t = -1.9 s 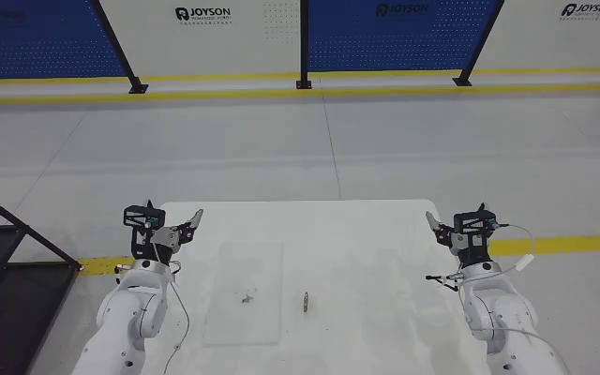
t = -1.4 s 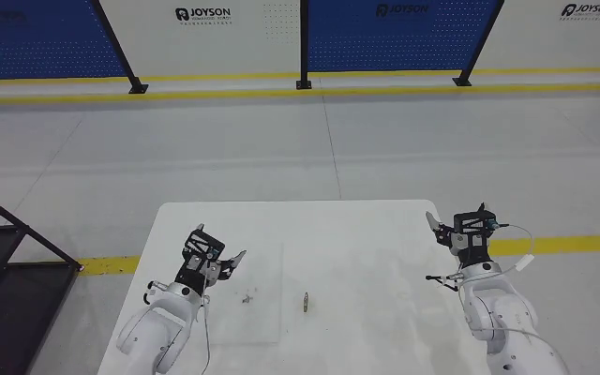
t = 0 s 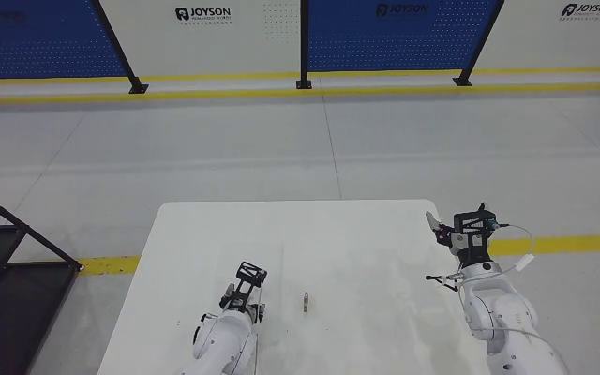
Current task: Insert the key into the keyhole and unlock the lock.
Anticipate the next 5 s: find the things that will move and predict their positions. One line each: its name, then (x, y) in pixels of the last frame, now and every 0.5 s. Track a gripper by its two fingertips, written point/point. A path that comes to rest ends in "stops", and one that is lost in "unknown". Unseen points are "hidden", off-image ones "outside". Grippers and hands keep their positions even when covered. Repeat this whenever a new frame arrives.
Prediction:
brass padlock: (306, 302) (306, 302) (306, 302) (306, 302) (306, 302) (306, 302) (306, 302) (306, 302) (306, 302) (306, 302) (308, 289)
robot's left gripper: (225, 290)/(267, 310) (236, 294)/(255, 300) (241, 295)/(247, 297) (244, 296)/(244, 296) (252, 287)/(252, 288) (257, 288)/(257, 288) stops
robot's right gripper: (421, 215)/(481, 207) (421, 215)/(481, 207) (421, 215)/(481, 207) (421, 215)/(481, 207) (421, 215)/(481, 207) (400, 232)/(457, 217) (328, 332)/(368, 292) (294, 332)/(335, 294) (290, 314)/(323, 288) (296, 305)/(310, 294) (303, 287)/(305, 287)

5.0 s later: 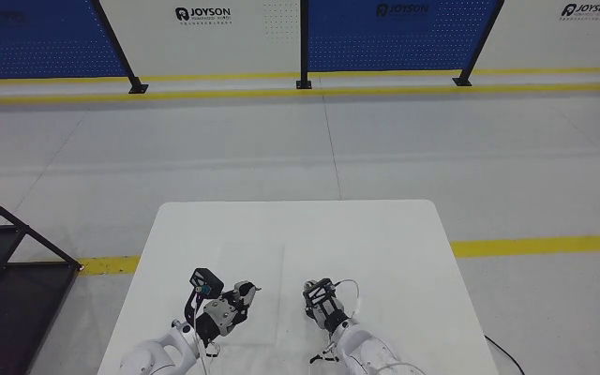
small silver key: (256, 289) (269, 291) (278, 291) (285, 284) (292, 277) (295, 275) (298, 274) (301, 273) (304, 271) stops
brass padlock: (308, 289) (312, 285) (313, 282) (316, 274) (318, 268) stops
robot's left gripper: (257, 287)/(257, 288) (273, 291)/(274, 292) (275, 293)/(275, 293) (278, 282)/(278, 282) (290, 277)/(290, 277) (290, 274)/(290, 274) (294, 271)/(294, 271) (294, 271)/(294, 271) (297, 270)/(297, 271) (300, 268)/(301, 273) (296, 266)/(297, 275)
robot's right gripper: (303, 287)/(305, 287) (305, 284)/(305, 283) (305, 284)/(305, 284) (315, 266)/(315, 265) stops

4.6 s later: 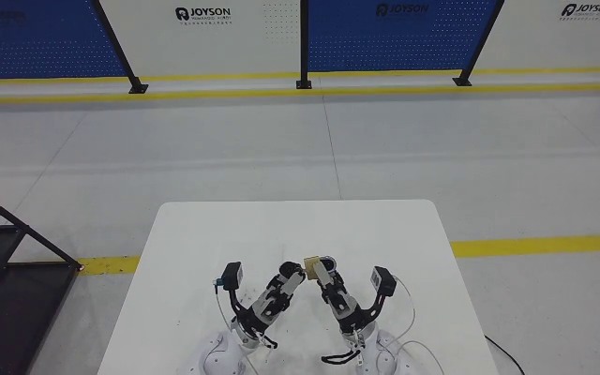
robot's left gripper: (299, 265)/(300, 277) (296, 266)/(297, 275) (298, 270)/(298, 270) (301, 273)/(301, 273) (302, 275)/(302, 275) (302, 275)/(304, 277) (294, 275)/(298, 288) (296, 274)/(297, 282) stops

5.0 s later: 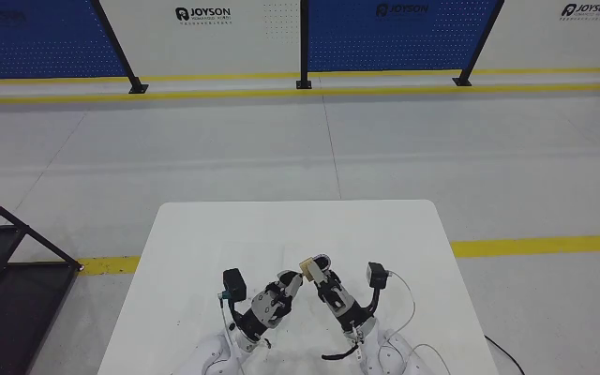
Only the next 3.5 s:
small silver key: (304, 274) (303, 274) (303, 274) (303, 273) (280, 297) (256, 322) (266, 314) (269, 312)
brass padlock: (313, 267) (313, 267) (313, 266) (315, 263) (288, 285) (259, 307) (268, 301) (271, 300)
robot's left gripper: (301, 274)/(301, 275) (302, 277)/(302, 278) (300, 276)/(301, 277) (292, 271)/(309, 285) (217, 276)/(249, 316) (188, 284)/(217, 320) stops
robot's right gripper: (306, 263)/(307, 262) (306, 263)/(306, 262) (307, 262)/(307, 262) (308, 261)/(309, 260) (274, 283)/(274, 282) (251, 309)/(252, 309) (242, 313)/(276, 295) (281, 295)/(321, 272)

